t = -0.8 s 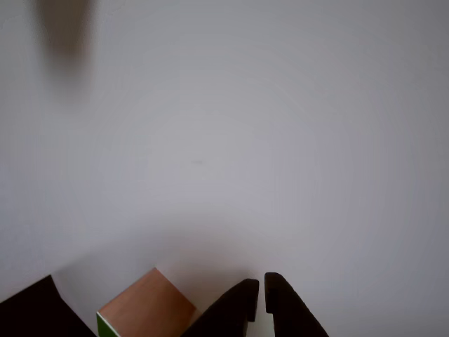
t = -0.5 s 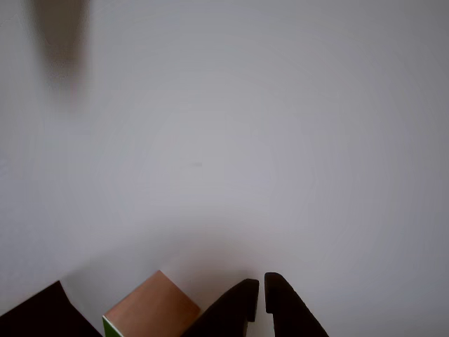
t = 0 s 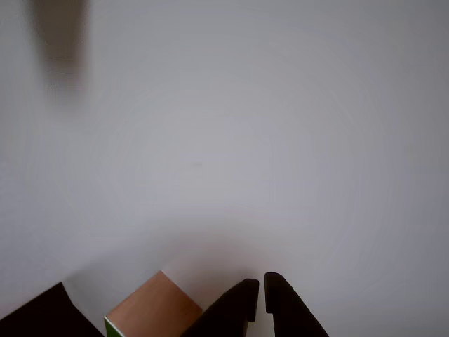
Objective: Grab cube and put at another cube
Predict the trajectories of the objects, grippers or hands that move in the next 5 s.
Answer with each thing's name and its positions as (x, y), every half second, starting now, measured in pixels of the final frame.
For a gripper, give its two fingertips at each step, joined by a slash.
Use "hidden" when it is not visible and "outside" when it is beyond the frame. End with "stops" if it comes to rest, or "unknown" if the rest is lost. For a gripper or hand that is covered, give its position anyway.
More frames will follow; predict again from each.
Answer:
wooden cube with green face: (153, 322) (241, 281) (231, 243) (208, 254) (184, 210) (180, 260) (182, 304) (192, 322) (198, 317) stops
black gripper: (255, 280)/(269, 274) (210, 270)/(269, 271) (133, 270)/(269, 270) (95, 276)/(269, 269) (78, 279)/(269, 270) (69, 282)/(269, 270) (78, 280)/(270, 270) (110, 274)/(272, 270) (125, 272)/(273, 272) stops

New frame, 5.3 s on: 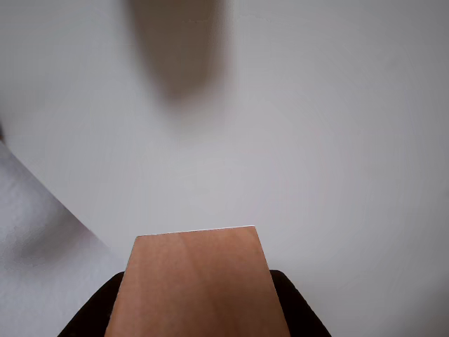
black gripper: (125, 272)/(273, 271) (125, 272)/(273, 271) (125, 272)/(273, 271) (125, 272)/(273, 271) (125, 272)/(273, 271) (123, 271)/(272, 270) (94, 278)/(271, 270) (60, 287)/(270, 270) (49, 290)/(269, 270) (135, 272)/(269, 270) (244, 277)/(269, 273)

